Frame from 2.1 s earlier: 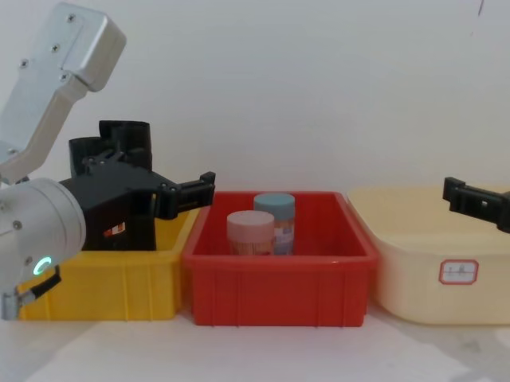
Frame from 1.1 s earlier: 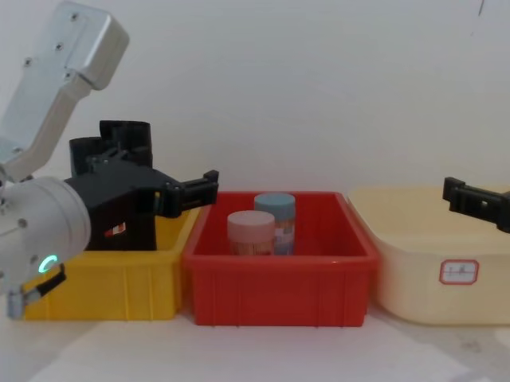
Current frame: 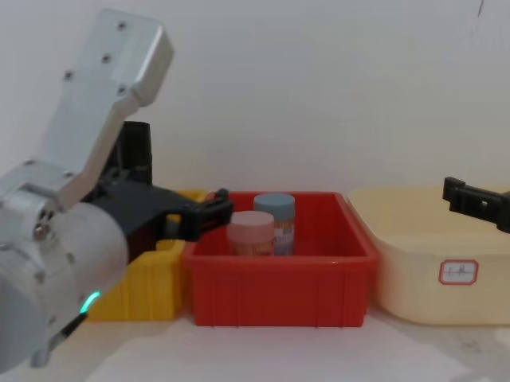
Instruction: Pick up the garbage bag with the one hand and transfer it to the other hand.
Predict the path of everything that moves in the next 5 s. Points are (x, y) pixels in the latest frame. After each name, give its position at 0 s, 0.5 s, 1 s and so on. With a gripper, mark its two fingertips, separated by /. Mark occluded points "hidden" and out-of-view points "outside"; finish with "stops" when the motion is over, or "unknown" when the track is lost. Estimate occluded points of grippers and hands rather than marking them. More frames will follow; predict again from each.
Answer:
black garbage bag roll: (100, 216) (100, 216) (100, 216) (100, 216) (100, 216) (102, 214) (118, 201) (171, 161) (248, 113) (344, 72) (417, 57)
black garbage bag roll with loose flap: (128, 196) (128, 196) (128, 196) (128, 196) (128, 196) (128, 196) (128, 196) (130, 196) (139, 197) stops
pink-lidded toothpick jar: (251, 251) (251, 251) (251, 251) (251, 251) (251, 251) (251, 251) (251, 251) (254, 251) (269, 251) stops
blue-lidded toothpick jar: (274, 231) (274, 231) (274, 231) (274, 231) (274, 231) (274, 231) (274, 231) (276, 231) (286, 229) stops
yellow plastic bin: (99, 255) (99, 255) (99, 255) (99, 255) (99, 255) (99, 255) (99, 255) (101, 255) (112, 256) stops
red plastic bin: (280, 259) (280, 259) (280, 259) (280, 259) (280, 259) (280, 259) (280, 259) (283, 259) (299, 258) stops
cream plastic tub: (442, 254) (442, 254) (442, 254) (442, 254) (442, 254) (442, 254) (442, 254) (445, 254) (457, 252) stops
robot's left gripper: (151, 169)/(227, 195) (65, 189)/(148, 214) (43, 191)/(125, 212) (41, 181)/(119, 197) (55, 169)/(129, 182) (86, 165)/(142, 175) (111, 151)/(143, 156) (172, 106)/(201, 112) (251, 58)/(281, 63) outside/(386, 0) outside

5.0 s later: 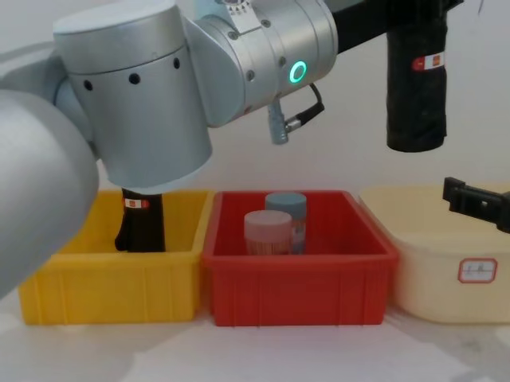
black garbage bag roll: (417, 57) (384, 62) (363, 64) (356, 65) (352, 66) (351, 66) (351, 66) (351, 66) (351, 65) (362, 75) (417, 129)
robot's right gripper: (447, 184)/outside (447, 184)/outside (437, 150)/(508, 136) (398, 122)/(465, 104) (364, 127)/(426, 103) (349, 120)/(409, 96) (325, 117)/(383, 92) (302, 113)/(360, 87) (305, 96)/(346, 80) (315, 84)/(347, 72) (346, 80)/(378, 70)

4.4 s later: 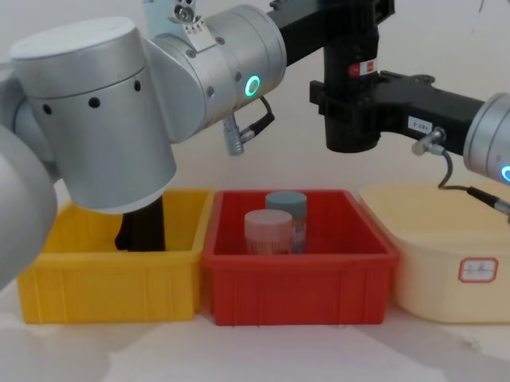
black garbage bag roll: (351, 64) (406, 118) (461, 173) (506, 222) (508, 251) (508, 256) stops
robot's left gripper: outside outside outside outside outside outside (237, 7)/(314, 14) (126, 2)/(206, 15) outside/(156, 10) outside/(141, 8) outside/(136, 7)
robot's right gripper: (313, 86)/(345, 75) (337, 79)/(370, 69) (407, 93)/(439, 85) (471, 124)/outside (486, 116)/outside (466, 85)/outside (415, 98)/(478, 83) (353, 109)/(413, 93) (293, 144)/(349, 119) (277, 187)/(328, 160) (261, 210)/(308, 181)

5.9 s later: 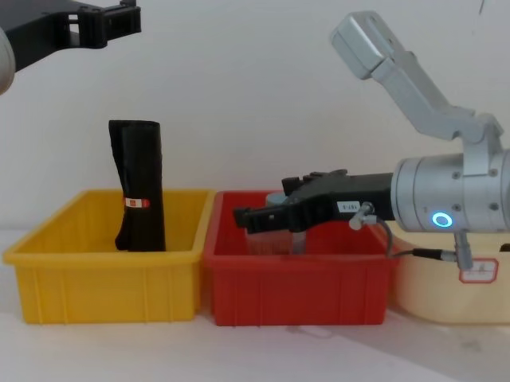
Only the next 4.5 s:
pink-lidded toothpick jar: (269, 251) (269, 251) (269, 251) (267, 251) (270, 227) (322, 196) (387, 165) (446, 150) (453, 205) (410, 232)
robot's right gripper: (235, 215)/(282, 185) (237, 223)/(282, 194) (239, 234)/(284, 204) (239, 235)/(277, 211) (245, 215)/(276, 196) (284, 114)/(316, 100) (375, 69)/(410, 58) (428, 123)/(463, 112) (443, 141)/(487, 128) (442, 104)/(499, 92)

